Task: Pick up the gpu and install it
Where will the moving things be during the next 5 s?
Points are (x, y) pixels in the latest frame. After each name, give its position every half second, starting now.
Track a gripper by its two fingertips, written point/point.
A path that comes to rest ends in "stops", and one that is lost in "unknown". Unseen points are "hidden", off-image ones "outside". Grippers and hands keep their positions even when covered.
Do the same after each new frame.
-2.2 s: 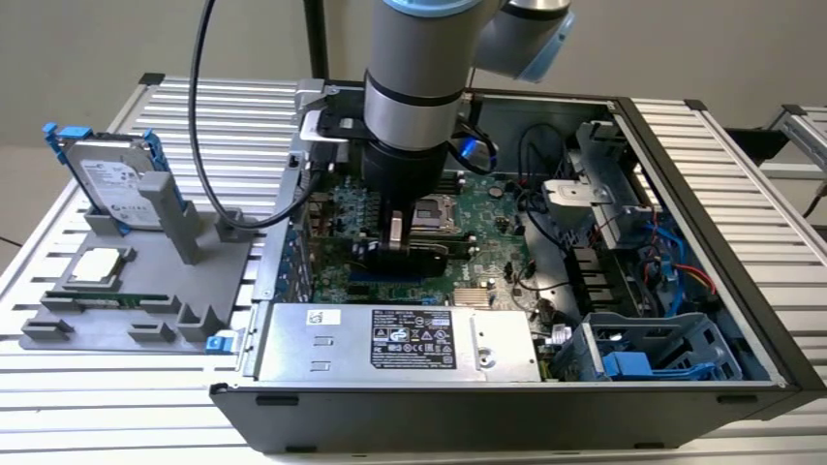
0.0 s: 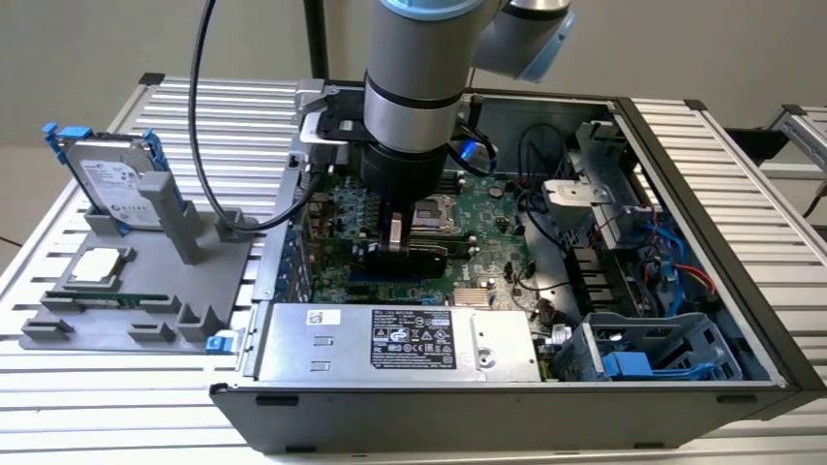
gripper: (386, 258)/(386, 258) (386, 258)/(386, 258) (386, 258)/(386, 258) (386, 258)/(386, 258) (386, 260)/(386, 260) (386, 260)/(386, 260) (386, 263)/(386, 263) (386, 263)/(386, 263) (387, 229)/(387, 288) stops

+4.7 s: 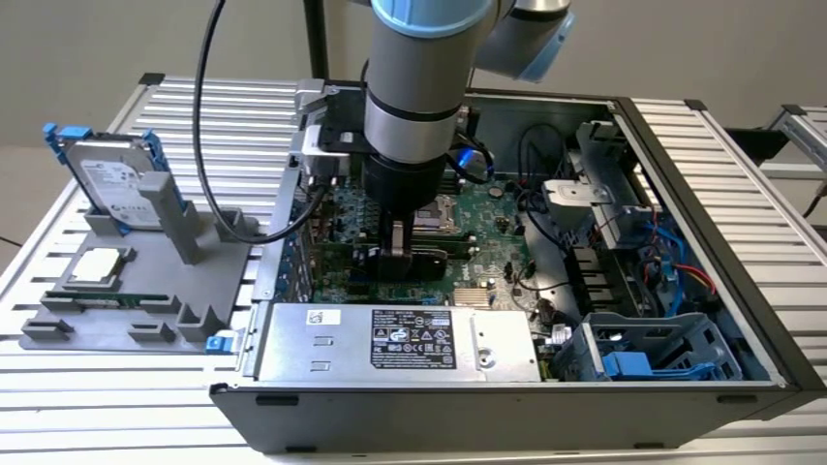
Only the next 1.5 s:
gripper: (387, 229)/(387, 288) (387, 226)/(387, 285) (388, 213)/(388, 273) (389, 201)/(389, 262)

